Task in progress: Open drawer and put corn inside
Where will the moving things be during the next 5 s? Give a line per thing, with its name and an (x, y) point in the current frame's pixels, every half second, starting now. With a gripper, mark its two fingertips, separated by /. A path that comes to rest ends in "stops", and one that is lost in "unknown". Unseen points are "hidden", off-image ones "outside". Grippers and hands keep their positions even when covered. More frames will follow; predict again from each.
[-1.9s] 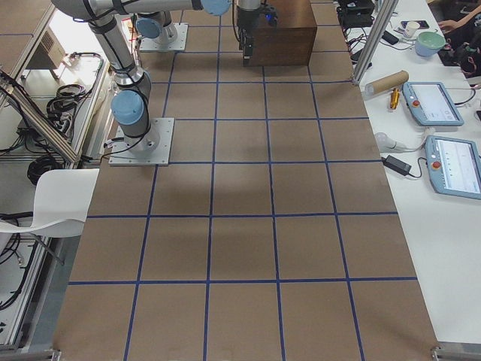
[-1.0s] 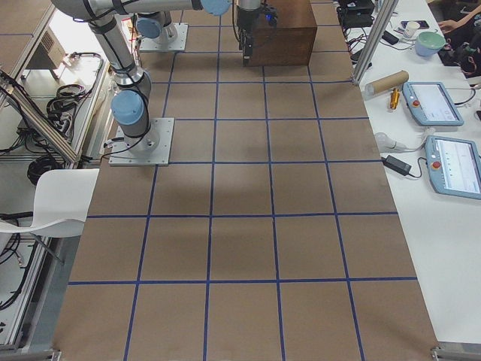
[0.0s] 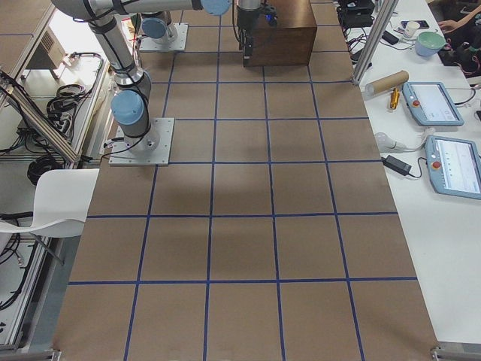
robot's left gripper: outside outside outside outside outside/(262, 1) (261, 2)/(264, 4) (263, 6)/(266, 7) (265, 9)/(267, 11) stops

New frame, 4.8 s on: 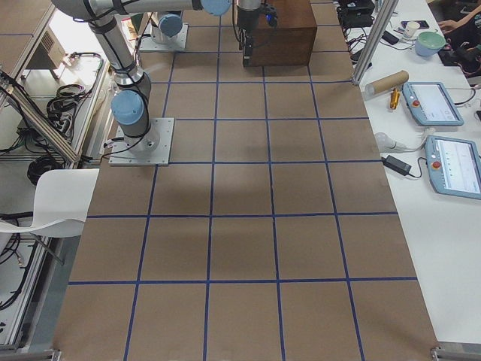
robot's left gripper: (264, 12)/(267, 13) (264, 11)/(267, 12) (264, 9)/(266, 10) (262, 6)/(265, 8) (262, 5)/(265, 7) (261, 2)/(264, 5) (261, 1)/(263, 3) outside/(263, 2) outside/(262, 2) outside/(263, 0) outside

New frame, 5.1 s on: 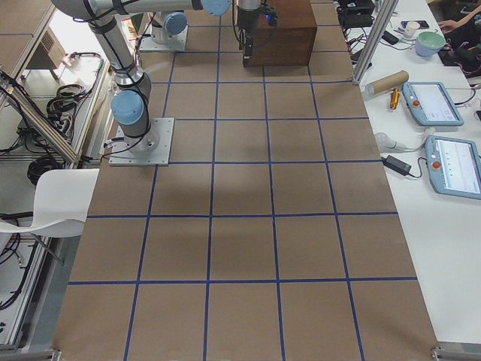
robot's left gripper: outside outside outside outside/(259, 1) outside/(258, 6) (258, 4)/(258, 10) (258, 5)/(258, 11) (258, 8)/(258, 10) (258, 9)/(258, 9) (259, 6)/(259, 6) outside

